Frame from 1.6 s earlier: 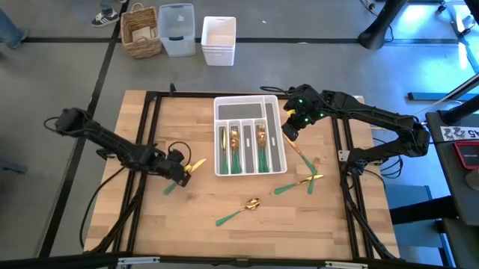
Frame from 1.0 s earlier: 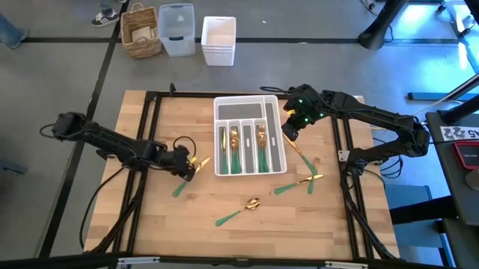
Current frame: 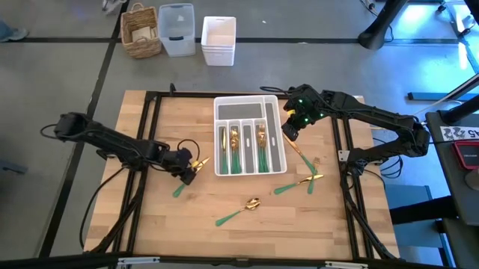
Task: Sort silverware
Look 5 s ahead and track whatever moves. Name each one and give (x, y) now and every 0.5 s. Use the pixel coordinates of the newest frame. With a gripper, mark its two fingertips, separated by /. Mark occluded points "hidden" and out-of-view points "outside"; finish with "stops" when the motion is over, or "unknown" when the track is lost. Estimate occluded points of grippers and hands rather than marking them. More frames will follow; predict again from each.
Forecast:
gold knife with green handle: (192, 177) (184, 175) (178, 174) (177, 173) (177, 173) (181, 171) (194, 164) (217, 150) (222, 150) stops
robot's left gripper: (190, 175)/(193, 178) (187, 176)/(189, 178) (171, 173)/(174, 175) (174, 172)/(176, 174) (175, 172)/(176, 173) (177, 172)/(178, 172) (191, 168)/(191, 168) (220, 147)/(220, 147) (222, 153)/(222, 153) (220, 150)/(223, 149) (235, 155)/(236, 155)

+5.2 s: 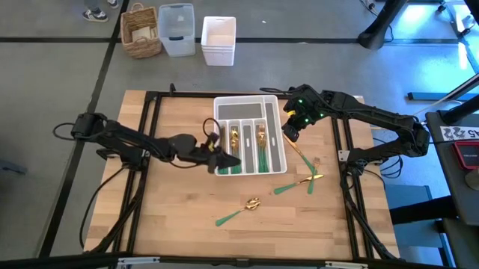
gold spoon with green handle: (239, 211) (239, 211) (239, 211) (239, 211) (239, 207) (240, 202) (240, 200) (243, 198) (248, 195) (251, 185) (243, 151)
robot's left gripper: (241, 161)/(241, 163) (241, 182)/(242, 186) (247, 204)/(249, 208) (240, 208)/(242, 212) (240, 209)/(242, 212) (242, 198)/(243, 201) (244, 195)/(246, 199) (242, 195)/(243, 199) (244, 195)/(244, 195) (258, 187)/(258, 187) (250, 152)/(250, 152)
robot's right gripper: (282, 128)/(282, 128) (285, 134)/(285, 134) (301, 139)/(301, 139) (313, 139)/(313, 139) stops

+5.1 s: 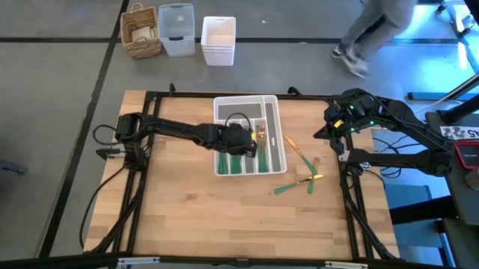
robot's left gripper: (245, 149)/(245, 149) (239, 145)/(239, 145) (237, 148)/(240, 148) (239, 144)/(243, 145) (235, 123)/(238, 125) (228, 107)/(231, 110) (223, 107)/(225, 109) stops
robot's right gripper: (314, 137)/(314, 137) (314, 137)/(314, 136) (314, 137)/(314, 136) (315, 139)/(315, 139) (319, 152)/(319, 152) (312, 171)/(312, 171) (313, 169)/(313, 169) (313, 170)/(317, 170) (314, 175)/(319, 175) (315, 175)/(316, 175) (312, 175)/(313, 175)

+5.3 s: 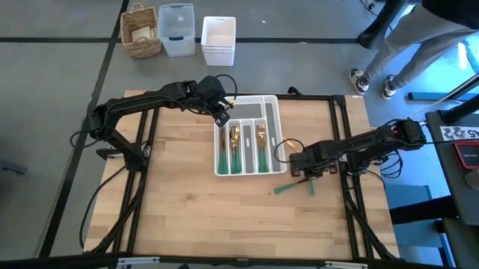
gold fork with green handle: (310, 176) (302, 171) (268, 152) (263, 149) stops
robot's left gripper: (222, 107)/(224, 110) (221, 107)/(224, 110) (216, 109)/(218, 111) (212, 106)/(215, 108) (213, 106)/(215, 108) (213, 106)/(215, 108) (213, 106)/(215, 109) (227, 126)/(228, 130) (245, 142)/(244, 146) (250, 143)/(248, 146) (254, 138)/(253, 142)
robot's right gripper: (308, 175)/(309, 175) (300, 171)/(300, 171) (268, 150)/(268, 150) (261, 149)/(261, 149) (261, 151)/(261, 151) (259, 152)/(261, 151) (263, 142)/(265, 141) (275, 125)/(277, 125) (276, 118)/(277, 118) stops

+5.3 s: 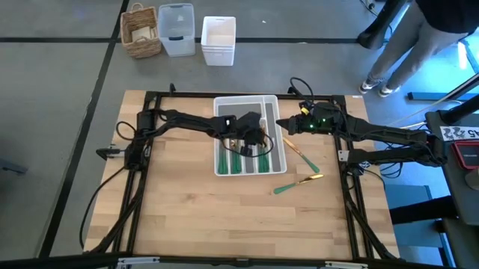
gold knife with green handle: (301, 155) (301, 155) (301, 155) (301, 155) (301, 155) (301, 155) (302, 155) (303, 154) (298, 148) (271, 136) (232, 142)
robot's left gripper: (262, 133)/(261, 137) (262, 123)/(263, 127) (230, 111)/(232, 115) (225, 112)/(226, 115) (225, 112)/(226, 115) (225, 112)/(226, 115) (225, 112)/(226, 115) (225, 112)/(226, 115) (221, 112)/(223, 116) (211, 110)/(212, 113) (208, 106)/(210, 109)
robot's right gripper: (277, 121)/(278, 120) (282, 125)/(284, 125) (308, 141)/(311, 140) (306, 153)/(309, 152) (302, 155)/(306, 153) (300, 157)/(304, 155) (303, 158)/(304, 157) (302, 155)/(303, 155) (304, 152)/(305, 151) (270, 140)/(271, 139) (231, 138)/(232, 138)

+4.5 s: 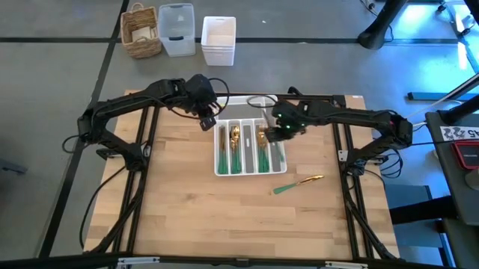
gold knife with green handle: (273, 135) (235, 142) (225, 148) (224, 150) stops
robot's left gripper: (211, 110)/(213, 114) (208, 106)/(210, 109) (207, 104)/(209, 107) (207, 104)/(209, 107) (207, 104)/(209, 107) (211, 111)/(213, 114) (242, 122)/(243, 125) (278, 150)/(278, 154) stops
robot's right gripper: (274, 141)/(276, 140) (231, 138)/(232, 138) (225, 149)/(226, 149) (225, 150)/(226, 150) (224, 150)/(227, 150) (233, 129)/(235, 128) (280, 99)/(282, 97) (309, 121)/(311, 118) (328, 162)/(331, 159) (315, 178)/(316, 174) (316, 183)/(317, 179)

